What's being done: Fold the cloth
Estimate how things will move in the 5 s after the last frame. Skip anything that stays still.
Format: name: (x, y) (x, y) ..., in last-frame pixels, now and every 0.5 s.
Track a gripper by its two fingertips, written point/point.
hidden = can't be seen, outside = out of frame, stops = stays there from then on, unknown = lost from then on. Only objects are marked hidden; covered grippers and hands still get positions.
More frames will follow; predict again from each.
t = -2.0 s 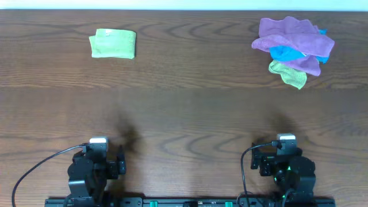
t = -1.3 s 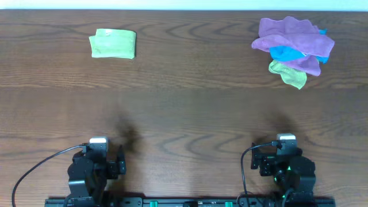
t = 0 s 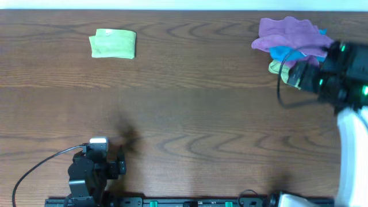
purple cloth: (293, 36) (293, 36) (293, 36) (293, 36) (291, 36) (291, 34) (282, 36) (238, 66) (177, 107) (162, 113) (164, 107)
robot's right gripper: (291, 68)/(321, 78) (308, 47)/(334, 59) (311, 34)/(337, 44) (299, 36)/(323, 46) (300, 41)/(306, 43) (304, 38)/(304, 38) (292, 27)/(292, 27) (240, 55)/(240, 55) (179, 100)/(179, 100) (152, 118)/(152, 118) (174, 82)/(181, 76)

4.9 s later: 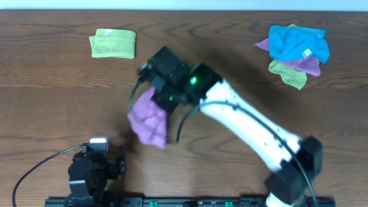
purple cloth: (150, 118) (180, 95) (181, 93) (181, 93) (181, 93) (183, 93) (188, 97) (192, 99) stops
robot's left gripper: (93, 146)/(121, 146) (99, 144)/(125, 143) (103, 135)/(128, 132) (115, 109)/(138, 106) (117, 108)/(140, 106) (118, 109)/(140, 107) (126, 114)/(144, 103) (141, 123)/(157, 110) (157, 140)/(169, 125) (170, 144)/(184, 128) (180, 143)/(193, 126)
robot's right gripper: (162, 95)/(162, 95) (192, 78)/(217, 65) (181, 99)/(205, 90) (171, 111)/(195, 103) (177, 115)/(190, 111) (195, 114)/(195, 114) (220, 99)/(220, 99) (229, 96)/(229, 96) (224, 95)/(224, 95) stops

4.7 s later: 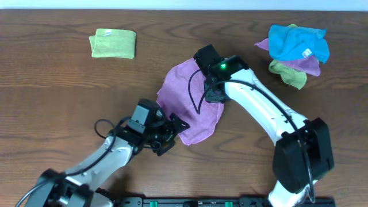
purple cloth: (192, 99) (192, 99) (192, 99) (188, 97) (189, 102) (190, 96) (189, 71) (194, 59) (200, 74) (205, 90) (212, 111)
robot's left gripper: (175, 143)/(189, 127) (183, 145)/(197, 127) (190, 138)/(191, 138) (174, 132)/(174, 132) (164, 134)/(164, 134) (164, 106)/(164, 105) (156, 54)/(157, 54) (160, 43)/(160, 43) (162, 77)/(162, 76) (175, 111)/(176, 111) (182, 142)/(183, 142)
robot's right gripper: (222, 95)/(222, 95) (222, 94)/(222, 94) (222, 94)/(222, 94) (225, 97)/(225, 97) (226, 126)/(226, 126) (220, 105)/(220, 105) (227, 44)/(227, 44) (229, 40)/(229, 40) (234, 66)/(234, 66) (243, 92)/(243, 92) (249, 130)/(249, 130)

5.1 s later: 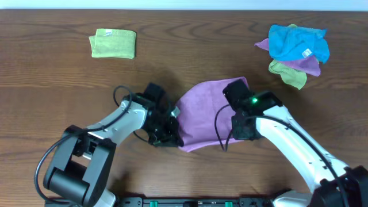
purple cloth: (213, 113) (208, 116) (205, 112) (204, 106) (204, 103) (206, 103) (207, 103) stops
robot's left gripper: (183, 145)/(183, 145) (168, 149)/(169, 149) (170, 122)/(171, 122) (171, 95)/(171, 95) (174, 93)/(174, 93) (174, 91)/(174, 90) (163, 91)/(171, 86) (158, 88)/(167, 83) (177, 90)/(184, 86) (178, 98)/(184, 94) (178, 99)/(184, 96)
robot's right gripper: (249, 133)/(249, 133) (238, 139)/(238, 139) (240, 120)/(240, 120) (240, 97)/(240, 97) (238, 92)/(238, 92) (238, 93)/(239, 94) (239, 95)/(252, 96) (239, 95)/(263, 98) (230, 111)/(256, 123) (227, 118)/(250, 133) (231, 117)/(250, 135)

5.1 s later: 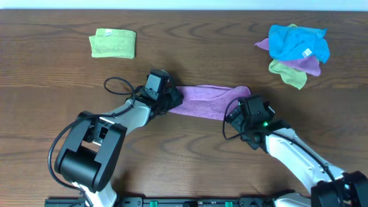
purple cloth: (209, 103) (209, 103) (210, 102) (210, 102) (208, 100) (203, 98) (199, 96) (192, 95) (185, 93) (182, 91) (180, 93)
robot's left gripper: (178, 100)/(184, 97) (178, 101)/(183, 98) (179, 102)/(185, 100) (180, 103)/(185, 100) (183, 103)/(186, 101) (183, 102)/(186, 101) (181, 100)/(183, 99) (172, 96)/(174, 95) (156, 91)/(158, 90) (144, 89)/(146, 88) (140, 87)/(142, 86)
robot's right gripper: (231, 116)/(248, 135) (234, 107)/(245, 125) (238, 106)/(245, 117) (244, 111)/(244, 111) (239, 103)/(239, 103) (227, 90)/(227, 90) (210, 88)/(210, 88) (196, 84)/(196, 84) (185, 85)/(185, 85) (174, 89)/(174, 89) (170, 97)/(170, 97)

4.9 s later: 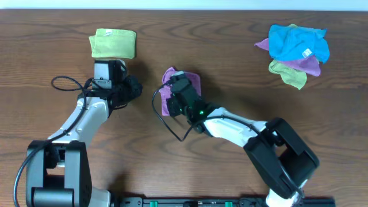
purple cloth: (181, 93) (178, 96) (178, 97) (178, 98) (178, 98) (178, 98) (178, 98) (178, 98) (181, 96) (184, 92) (187, 90)
robot's left gripper: (140, 87)/(142, 86) (140, 87)/(142, 86) (131, 85)/(132, 84) (127, 85)/(131, 83) (126, 89)/(137, 80) (134, 99)/(148, 84) (148, 109)/(163, 94) (152, 120)/(164, 104) (161, 121)/(172, 105) (166, 113)/(177, 97) (172, 106)/(175, 103)
robot's right gripper: (171, 96)/(171, 96) (166, 102)/(167, 101) (161, 112)/(166, 109) (156, 119)/(174, 109) (158, 118)/(182, 105) (196, 116)/(224, 108) (222, 151)/(248, 142) (228, 159)/(253, 154) stops

